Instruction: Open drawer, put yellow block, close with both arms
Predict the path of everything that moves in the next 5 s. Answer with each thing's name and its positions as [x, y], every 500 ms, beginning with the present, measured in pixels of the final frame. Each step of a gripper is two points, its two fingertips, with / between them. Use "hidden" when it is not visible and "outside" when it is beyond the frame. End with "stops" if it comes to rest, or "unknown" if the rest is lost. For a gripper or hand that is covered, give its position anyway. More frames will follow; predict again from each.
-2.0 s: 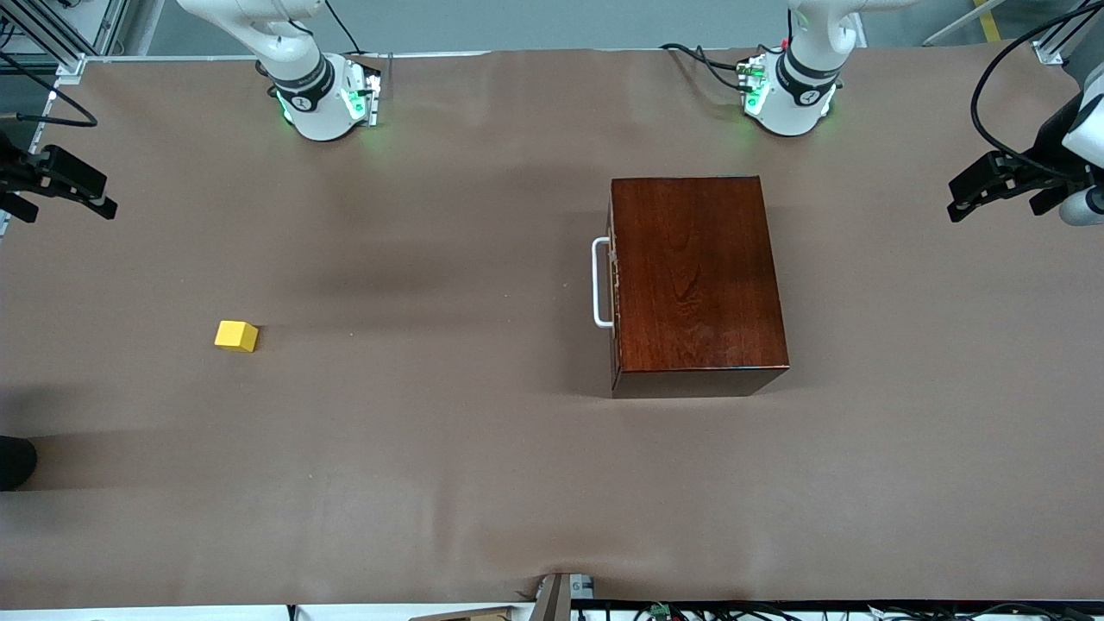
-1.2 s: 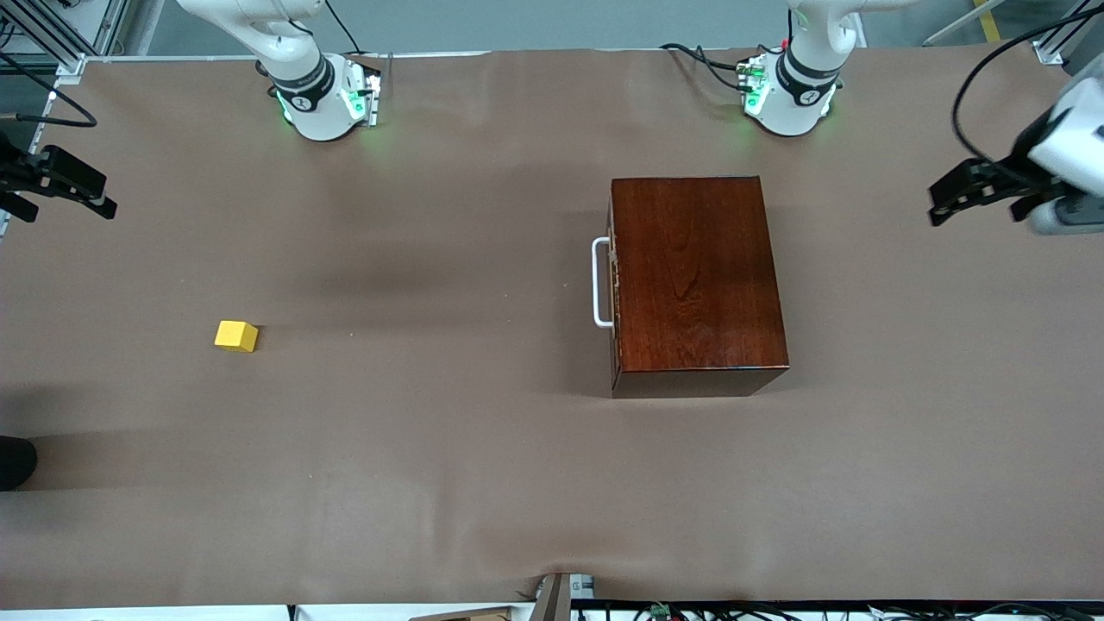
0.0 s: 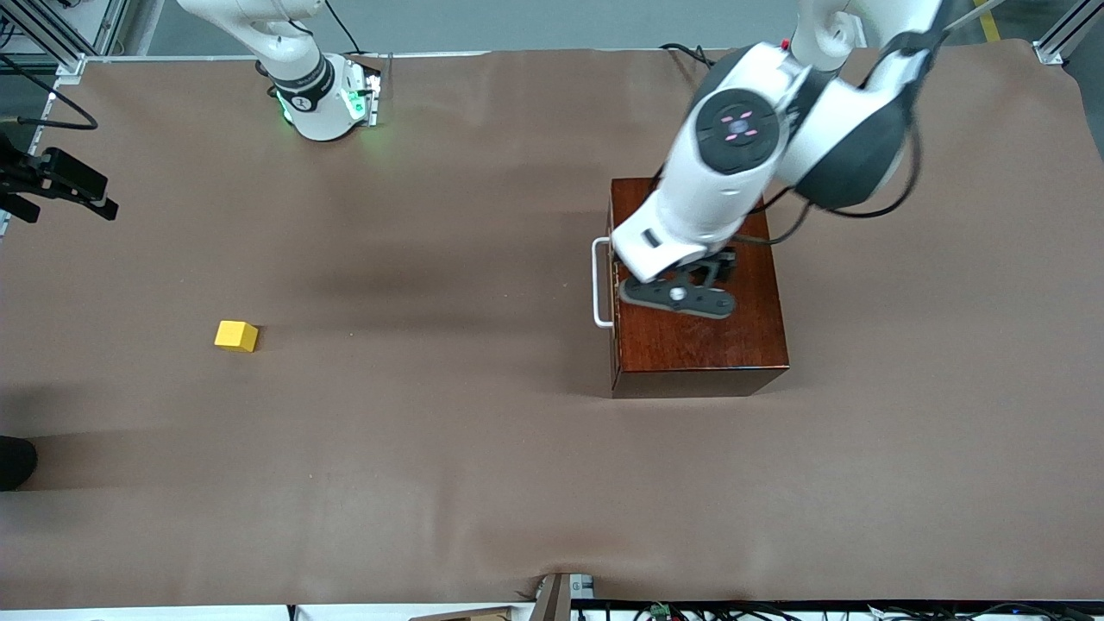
wooden drawer with white handle: [680, 285] [680, 285] [680, 285] [680, 285] [680, 285] [677, 285] [666, 285] [638, 285] [621, 285] stops
robot's left gripper: [635, 269]/[696, 280] [565, 290]/[621, 290] [538, 297]/[589, 291] [547, 294]/[594, 289] [555, 290]/[601, 284] [550, 294]/[596, 286] [537, 301]/[583, 289] [509, 303]/[556, 290] [492, 301]/[539, 289] [481, 301]/[528, 288] [486, 294]/[533, 280]
robot's right gripper: [40, 216]/[113, 214] [37, 218]/[108, 218] [31, 223]/[100, 225] [32, 223]/[100, 225] [33, 224]/[101, 227] [33, 225]/[101, 227] [33, 225]/[100, 227] [32, 225]/[99, 227] [30, 224]/[97, 227] [37, 229]/[104, 232] [75, 264]/[136, 267]

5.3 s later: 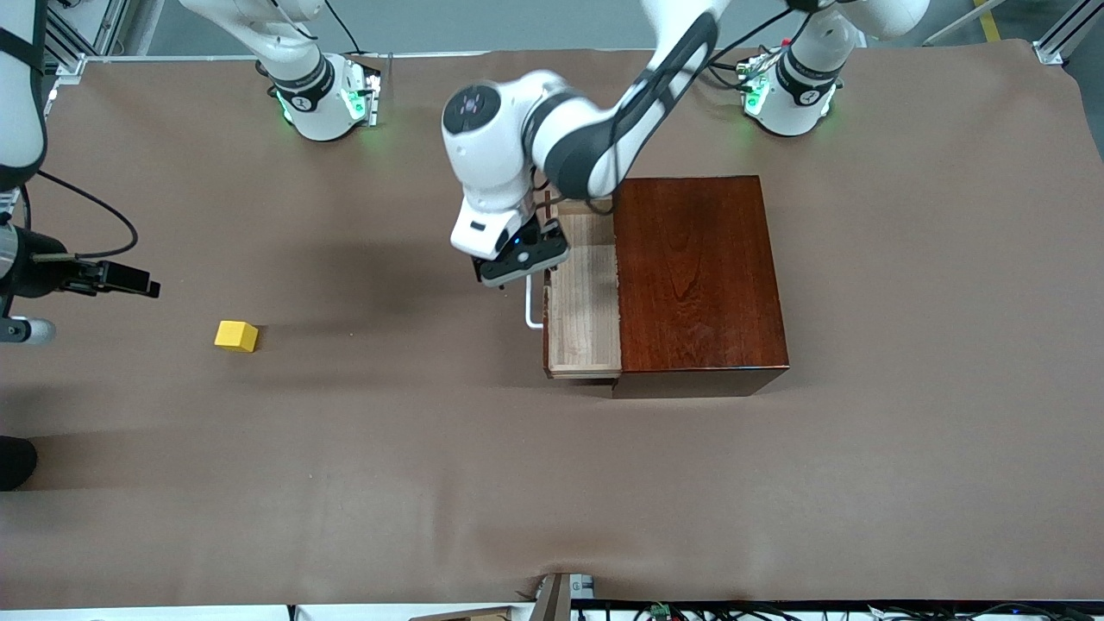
yellow block: [236, 336] [236, 336] [236, 336] [236, 336] [236, 336] [238, 336] [240, 336] [239, 334] [237, 332] [242, 325] [277, 310]
robot's left gripper: [502, 285]/[551, 267] [590, 256]/[652, 238] [722, 234]/[794, 214] [841, 221]/[914, 200] [907, 208]/[978, 186] [950, 209]/[1023, 190] [962, 208]/[1035, 190] [959, 211]/[1032, 195] stops
robot's right gripper: [97, 288]/[154, 290] [109, 303]/[165, 306] [134, 331]/[186, 335] [150, 339]/[200, 343] [179, 342]/[225, 347] [193, 340]/[237, 345] [200, 338]/[243, 342] [214, 339]/[239, 340] [213, 334]/[238, 336] [216, 327]/[241, 331] [252, 308]/[278, 316]

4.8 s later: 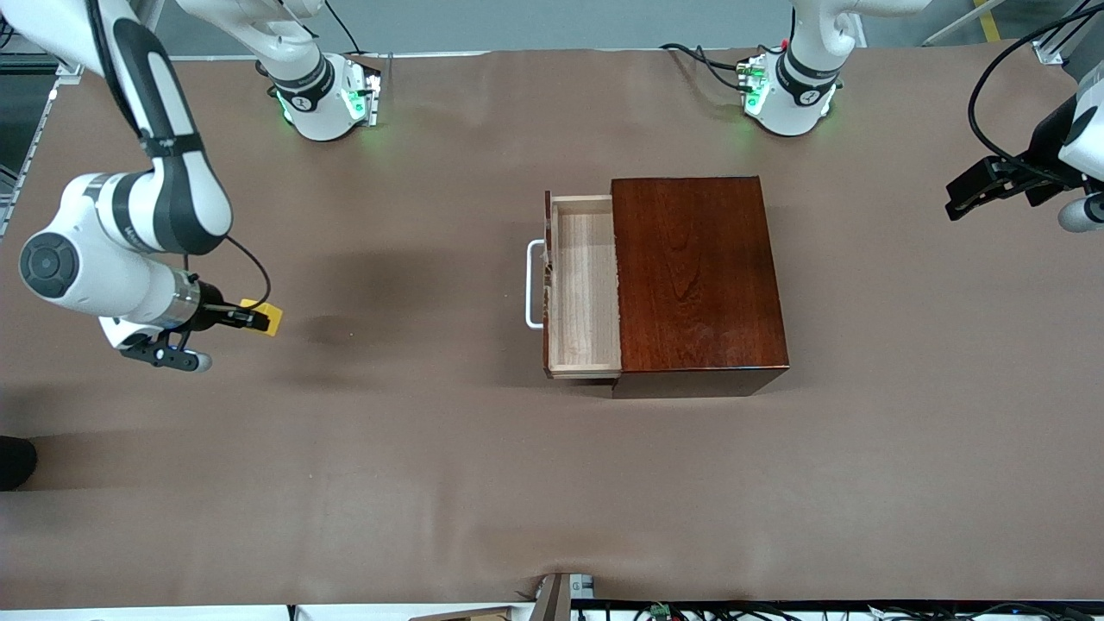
yellow block: [260, 317] [295, 302] [348, 287] [405, 271] [460, 255] [524, 245] [566, 255] [580, 261] [585, 270] stops
robot's left gripper: [953, 214]/[1028, 200] [953, 214]/[1027, 200] [948, 218]/[1021, 204] [946, 218]/[1018, 205] [945, 211]/[1017, 198] [943, 205]/[1015, 193] [930, 204]/[1004, 194] [928, 205]/[1001, 194] [914, 204]/[987, 195] [899, 201]/[971, 194] [819, 206]/[888, 194]
robot's right gripper: [237, 318]/[263, 324] [271, 300]/[296, 311] [325, 284]/[351, 300] [386, 262]/[407, 284] [441, 246]/[458, 272] [511, 233]/[522, 262] [557, 244]/[564, 272] [568, 249]/[575, 277] [573, 259]/[578, 285] [567, 256]/[574, 296] [535, 264]/[541, 317]

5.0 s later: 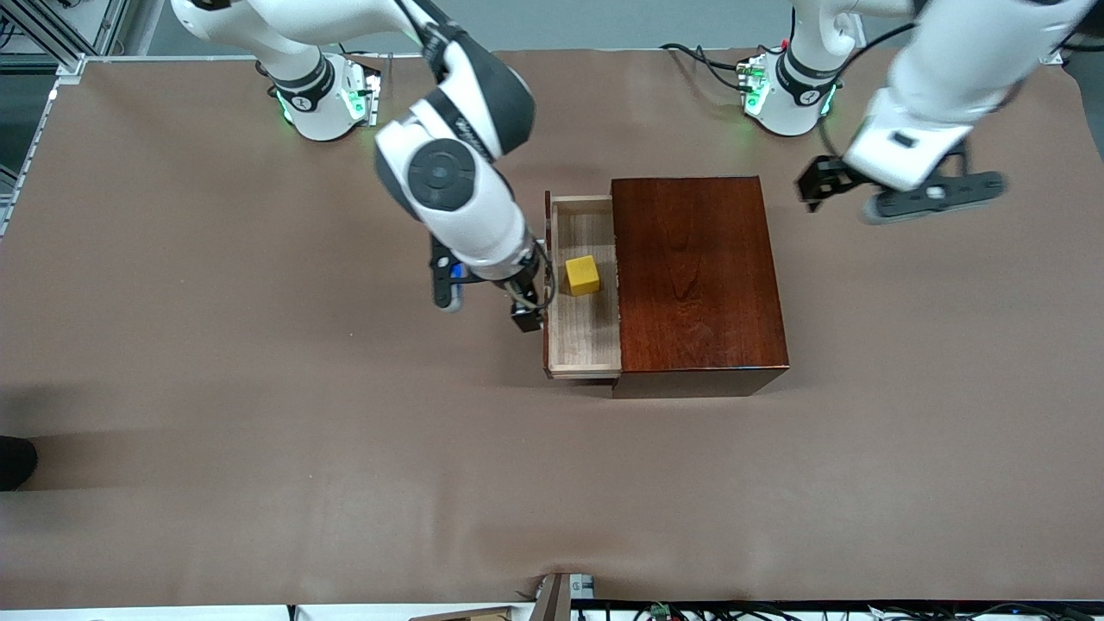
wooden drawer with white handle: [614, 285] [614, 285] [614, 285] [614, 285] [614, 285] [614, 285] [619, 285] [634, 285] [654, 285] [673, 285] [680, 285]
robot's left gripper: [811, 207]/[879, 194] [696, 228]/[755, 205] [564, 260]/[614, 232] [500, 291]/[537, 257] [470, 309]/[498, 274] [485, 320]/[508, 283] [504, 325]/[523, 285] [525, 328]/[542, 286] [546, 327]/[561, 284] [569, 322]/[582, 278] [577, 322]/[588, 277]
robot's right gripper: [531, 265]/[537, 318] [449, 266]/[465, 322] [360, 271]/[384, 326] [273, 264]/[307, 313] [180, 237]/[223, 274] [104, 208]/[164, 224] [61, 210]/[131, 205] [56, 192]/[127, 183] [49, 200]/[122, 189] [39, 201]/[114, 191] [39, 201]/[115, 190]

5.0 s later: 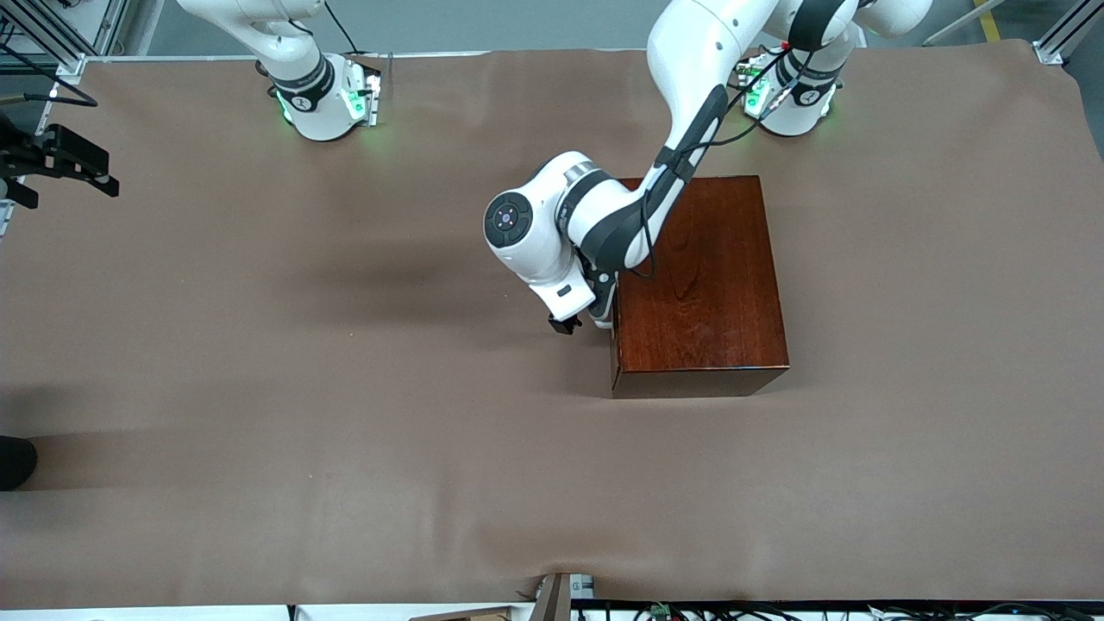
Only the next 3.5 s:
robot's left gripper: [577, 322]/[588, 277] [571, 324]/[584, 279] [558, 328]/[582, 283] [646, 321]/[679, 271] [768, 290]/[818, 245] [909, 263]/[974, 232] [952, 226]/[1027, 207] [935, 202]/[1014, 195]

